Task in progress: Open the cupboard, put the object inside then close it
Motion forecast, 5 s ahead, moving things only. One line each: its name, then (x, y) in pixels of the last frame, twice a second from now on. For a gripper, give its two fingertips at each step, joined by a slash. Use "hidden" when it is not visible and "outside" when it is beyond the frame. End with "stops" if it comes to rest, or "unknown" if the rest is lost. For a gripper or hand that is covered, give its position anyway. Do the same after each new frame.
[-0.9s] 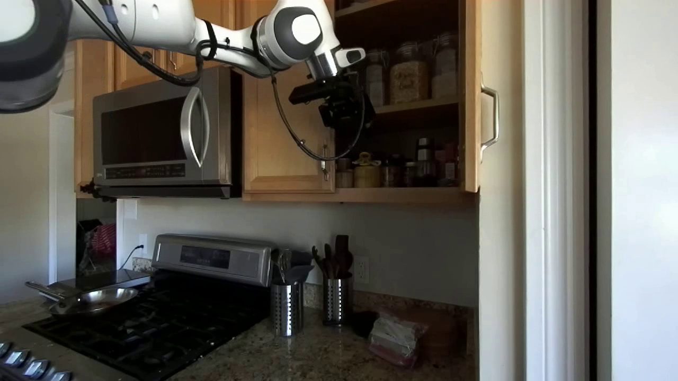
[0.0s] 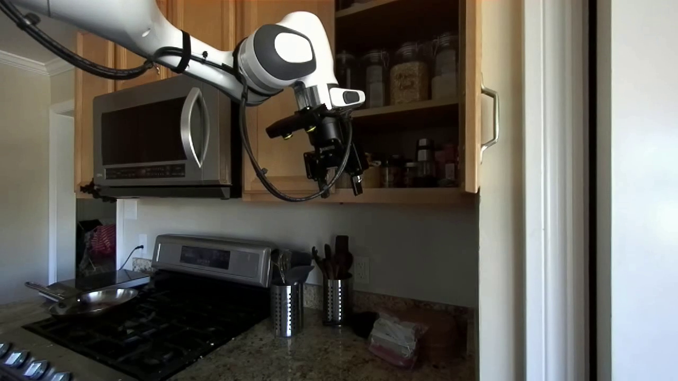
wooden cupboard door: (472, 90) (472, 90) (472, 90) (472, 90) (472, 90) (472, 90) (472, 90) (468, 90) (451, 90) (418, 90) (409, 90)
gripper: (359, 193)/(329, 196) (381, 173)/(345, 181) (414, 172)/(369, 179) (426, 182)/(378, 187) (432, 177)/(383, 183) (462, 153)/(407, 158) (502, 147)/(440, 151) (493, 141)/(434, 144) (449, 142)/(395, 139) (367, 149)/(323, 138) (324, 162)/(279, 144)

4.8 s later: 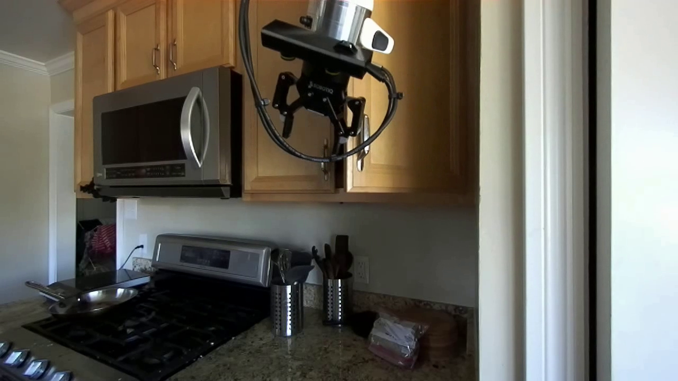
gripper: (334, 155)/(290, 139) (345, 177)/(294, 161) (420, 196)/(387, 190) (406, 191)/(404, 190) (398, 172)/(394, 170) (378, 161)/(375, 159) (347, 157)/(344, 156) (344, 160)/(342, 158) (343, 167)/(340, 165) (339, 162)/(336, 160) (338, 157)/(335, 156)

